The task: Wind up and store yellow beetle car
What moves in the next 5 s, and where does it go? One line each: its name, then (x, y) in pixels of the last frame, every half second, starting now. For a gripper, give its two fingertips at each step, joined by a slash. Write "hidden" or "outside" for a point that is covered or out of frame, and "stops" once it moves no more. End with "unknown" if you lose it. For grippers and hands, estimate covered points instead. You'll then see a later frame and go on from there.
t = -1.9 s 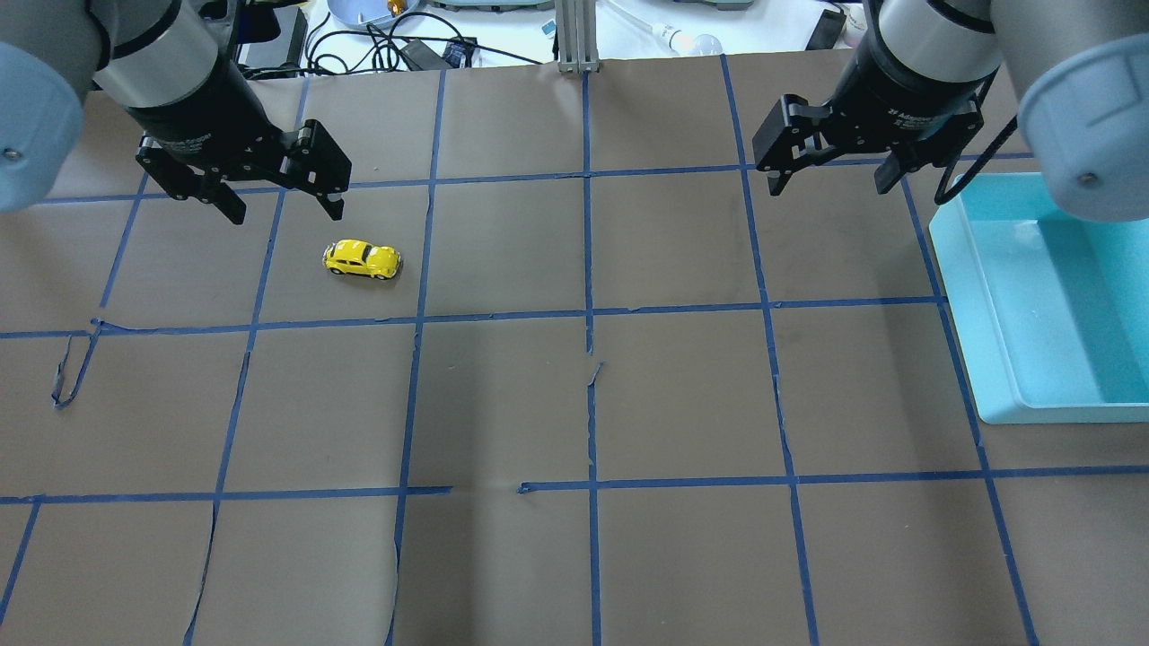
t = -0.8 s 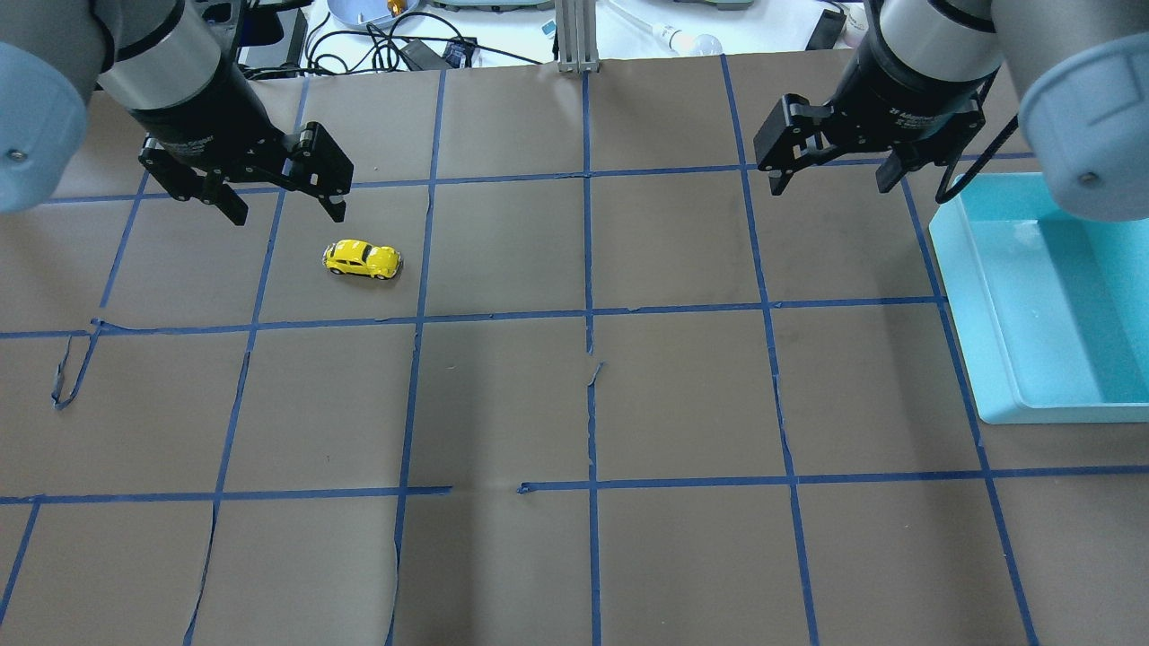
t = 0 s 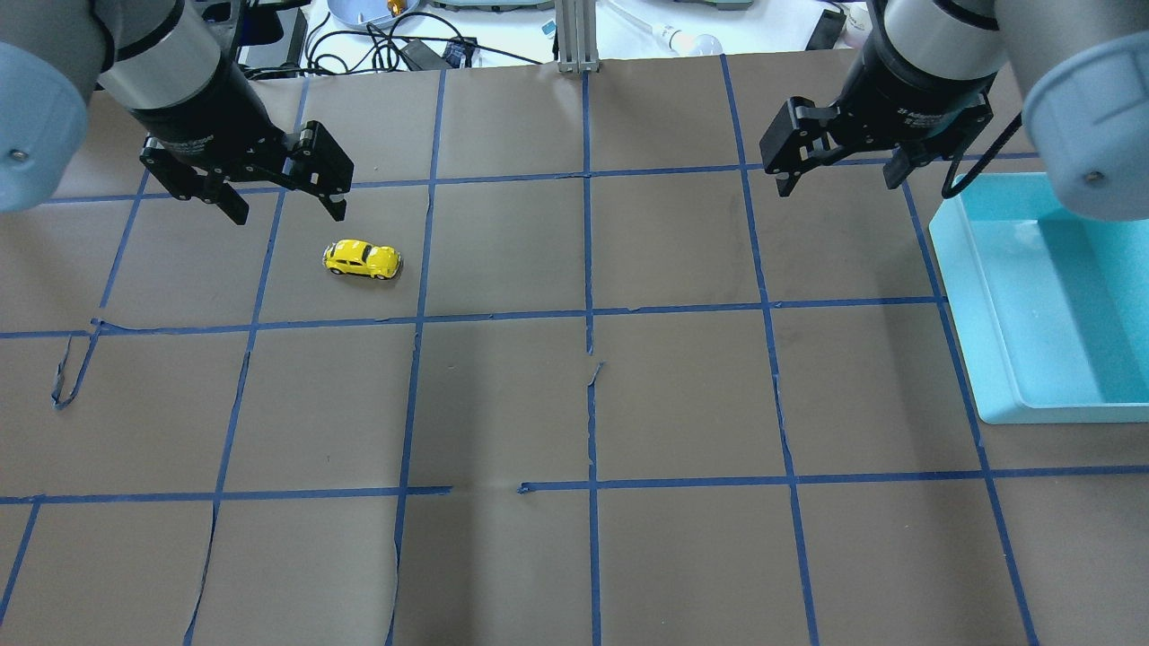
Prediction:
robot's left gripper: (250, 219)/(340, 213) (250, 218)/(340, 213) (249, 217)/(339, 214) (251, 217)/(340, 213) (251, 217)/(340, 214) (275, 199)/(349, 221) (315, 195)/(350, 249) (337, 211)/(336, 271) (319, 211)/(303, 266) (329, 217)/(313, 269) (347, 211)/(334, 260)

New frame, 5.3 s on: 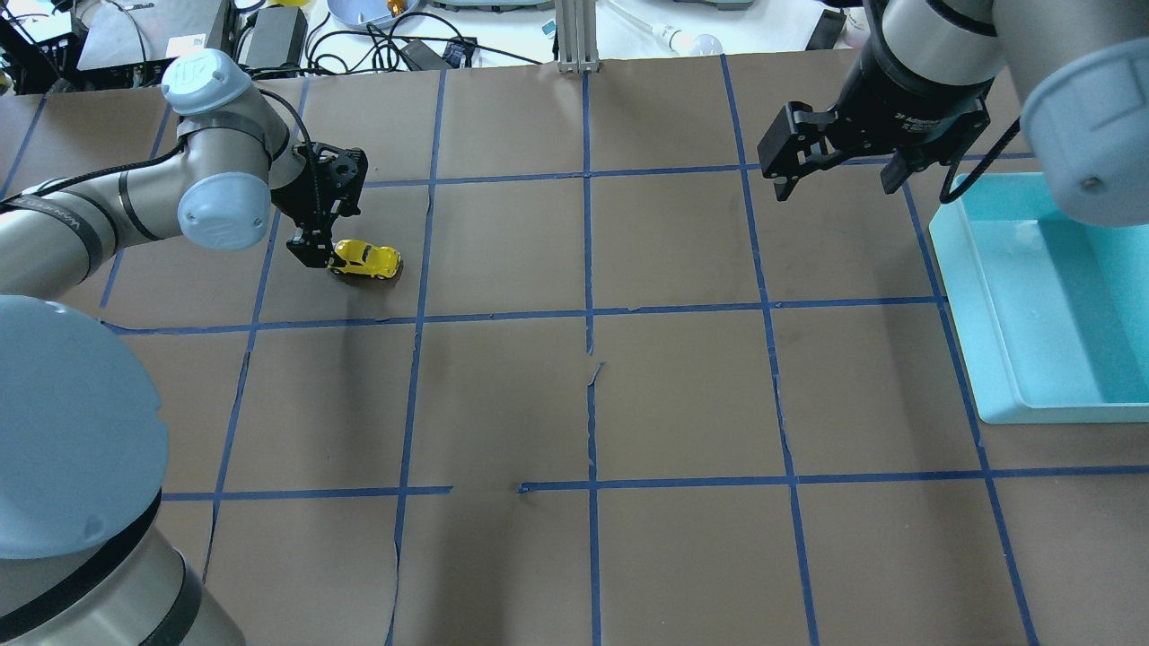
yellow beetle toy car: (363, 260) (363, 260) (363, 260) (362, 261) (360, 262) (353, 264) (347, 262) (334, 261) (320, 261) (309, 260) (303, 260)
robot's left gripper: (352, 214)/(340, 262) (366, 224)/(351, 270) (368, 233)/(354, 277) (367, 239)/(355, 275) (364, 248)/(355, 276) (357, 252)/(349, 276) (349, 249)/(341, 273) (331, 248)/(324, 273) (319, 250)/(312, 274) (314, 251)/(307, 275) (307, 250)/(300, 274)

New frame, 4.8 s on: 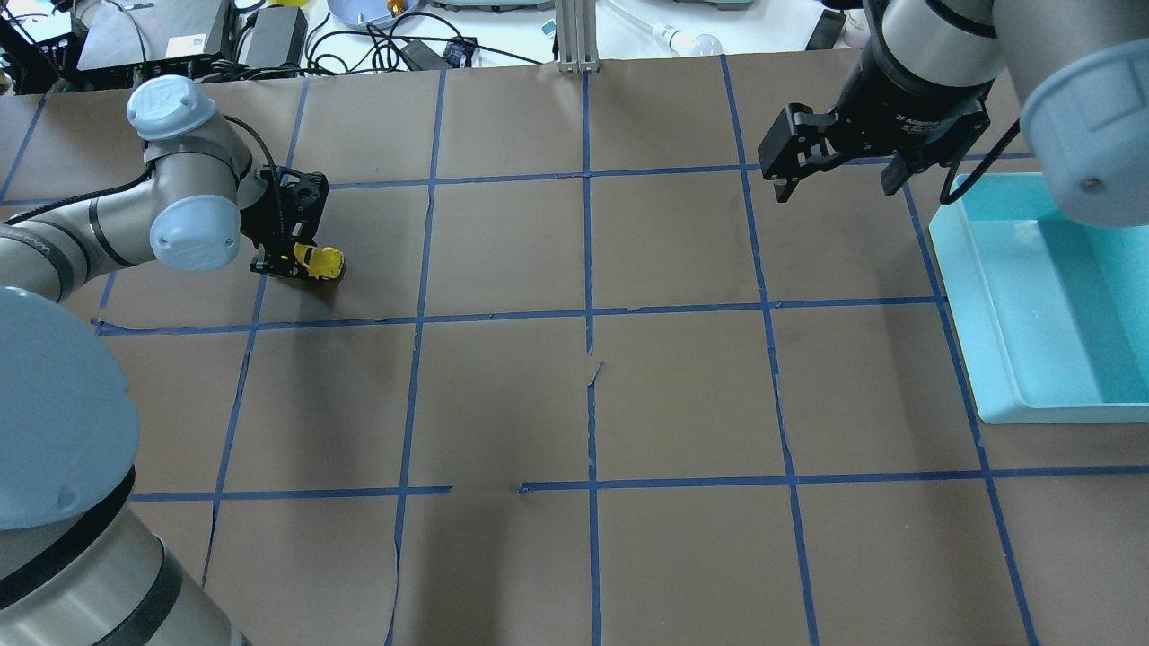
yellow beetle toy car: (307, 260) (299, 260) (298, 262) (377, 264) (491, 267) (626, 270) (761, 274) (802, 275) stops
robot's left gripper: (310, 250)/(304, 274) (301, 250)/(295, 274) (297, 251)/(291, 275) (294, 230)/(280, 281) (292, 229)/(279, 280) (293, 226)/(281, 278) (303, 221)/(300, 274) (332, 204)/(354, 256) (318, 208)/(370, 251) (317, 211)/(396, 236) (313, 231)/(403, 238)
robot's right gripper: (784, 191)/(883, 185) (784, 191)/(883, 185) (784, 191)/(883, 185) (784, 191)/(883, 185) (784, 191)/(883, 185) (784, 191)/(883, 185) (784, 191)/(883, 185) (786, 189)/(884, 182) (790, 209)/(871, 181) (810, 219)/(851, 172) (808, 251)/(822, 201)

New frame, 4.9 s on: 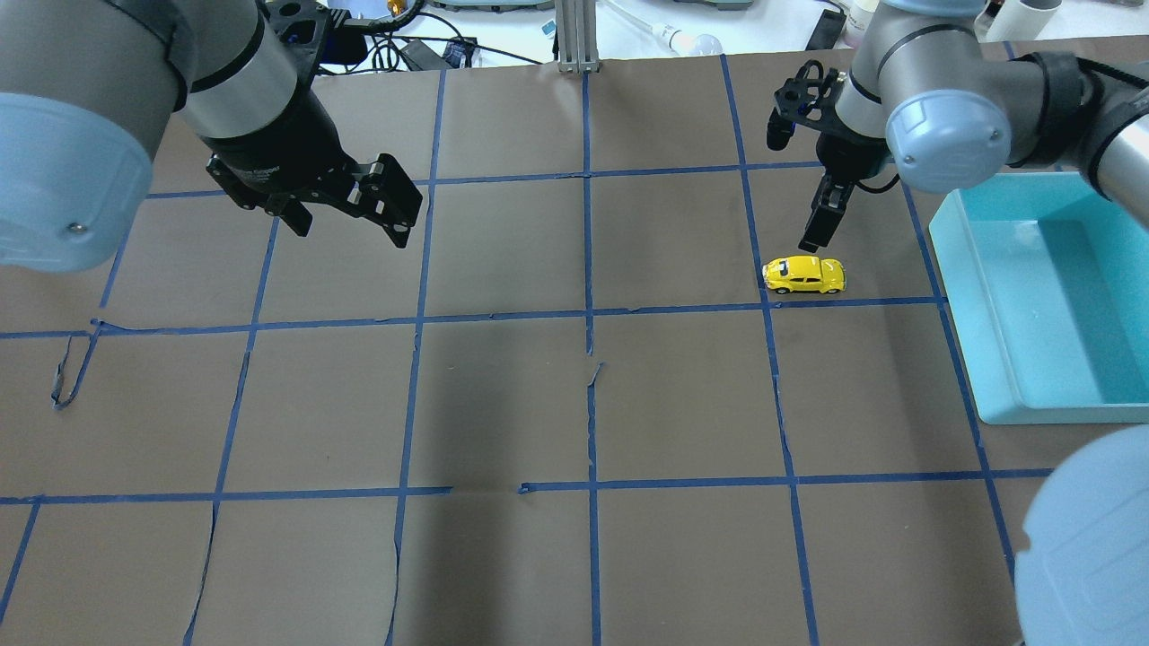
yellow beetle toy car: (804, 275) (804, 275) (804, 275) (808, 269) (820, 248) (876, 232) (1012, 223) (1047, 246) (1041, 281) (1038, 307) (1038, 307)
robot's left gripper: (313, 229)/(403, 238) (300, 228)/(393, 232) (258, 223)/(352, 224) (259, 214)/(352, 210) stops
robot's right gripper: (809, 245)/(826, 194) (804, 276)/(806, 223) (800, 288)/(799, 239) (798, 285)/(797, 249) (803, 270)/(802, 247) (852, 221)/(852, 197) (1013, 213)/(1008, 188) (1068, 267)/(1061, 242) (1045, 301)/(1038, 277) (1071, 297)/(1059, 246) (1145, 220)/(1137, 148)

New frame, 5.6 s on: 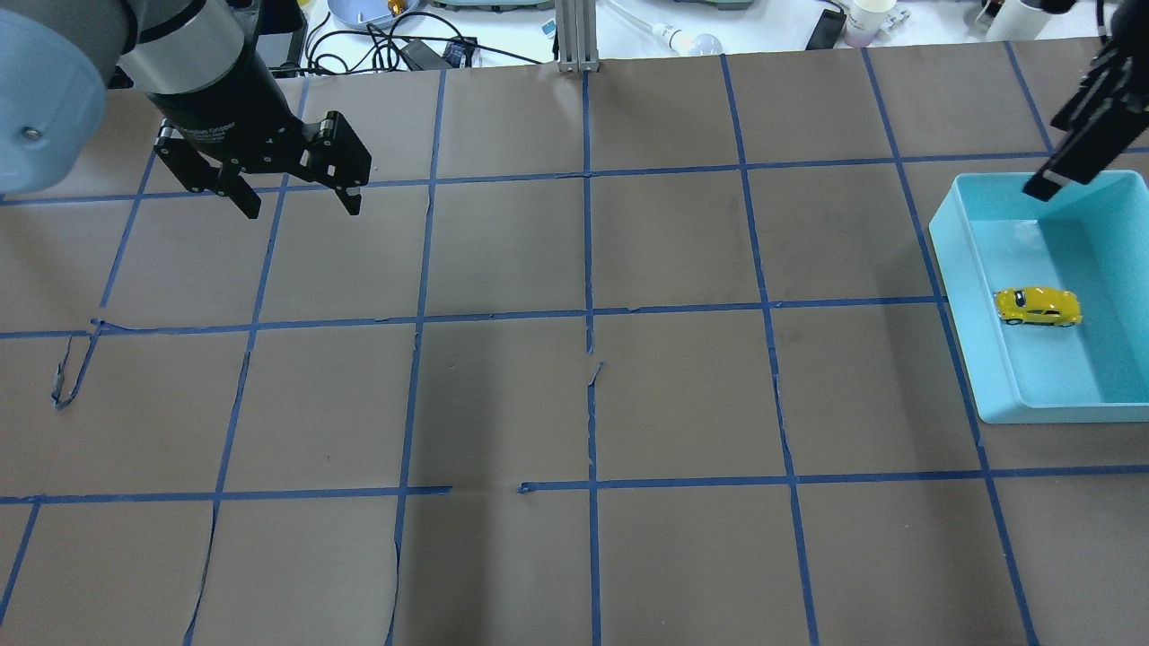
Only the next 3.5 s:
robot's right gripper: (1038, 192)/(1064, 128) (869, 203)/(929, 153) (762, 210)/(855, 183) (749, 188)/(848, 170) (757, 182)/(855, 167) stops

